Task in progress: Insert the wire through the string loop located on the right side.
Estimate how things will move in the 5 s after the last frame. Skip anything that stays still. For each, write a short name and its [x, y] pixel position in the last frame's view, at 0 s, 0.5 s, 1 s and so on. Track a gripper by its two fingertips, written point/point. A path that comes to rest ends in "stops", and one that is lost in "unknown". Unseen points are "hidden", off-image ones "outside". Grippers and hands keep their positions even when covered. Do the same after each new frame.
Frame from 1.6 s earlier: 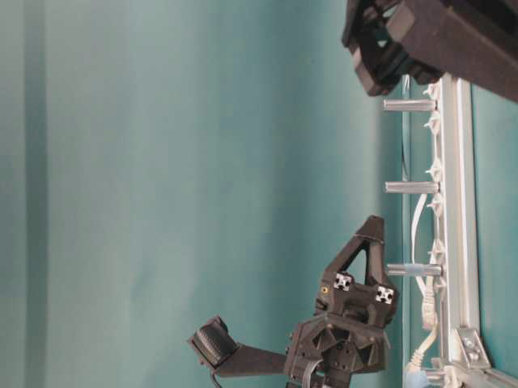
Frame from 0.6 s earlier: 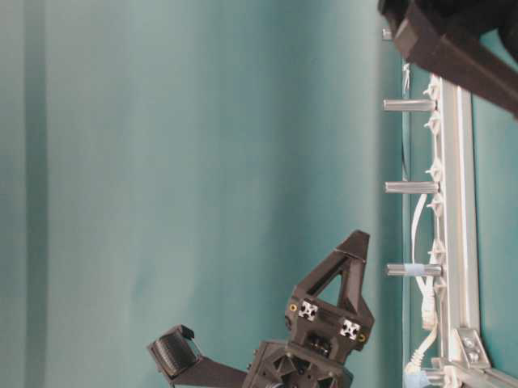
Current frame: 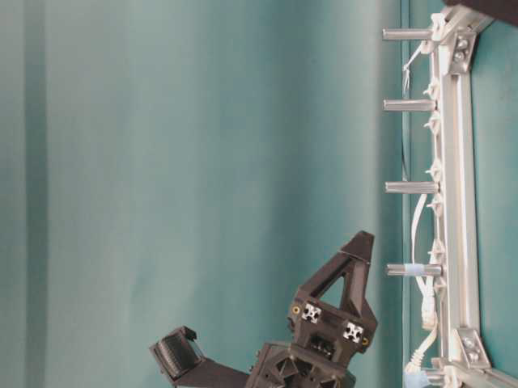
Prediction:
left gripper: [365, 232]/[369, 234] [369, 234]/[373, 237] [372, 236]/[376, 238] [372, 236]/[376, 238] [373, 235]/[377, 238] [374, 235]/[378, 237] [375, 235]/[379, 238] stops

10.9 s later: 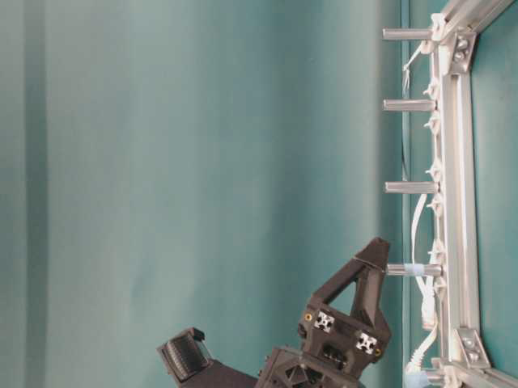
left gripper: [380, 238]/[384, 241] [384, 242]/[388, 244] [391, 247]/[395, 250] [438, 264]/[460, 266] [479, 267]/[502, 272] [512, 168]/[516, 169] [516, 44]/[516, 44] [516, 0]/[516, 0] outside outside outside

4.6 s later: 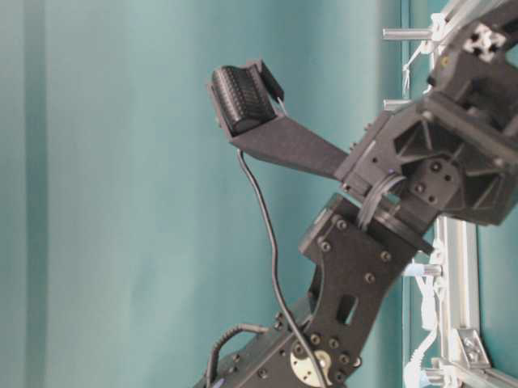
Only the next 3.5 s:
black wire: hidden hidden [513, 141] [506, 295] hidden hidden hidden hidden

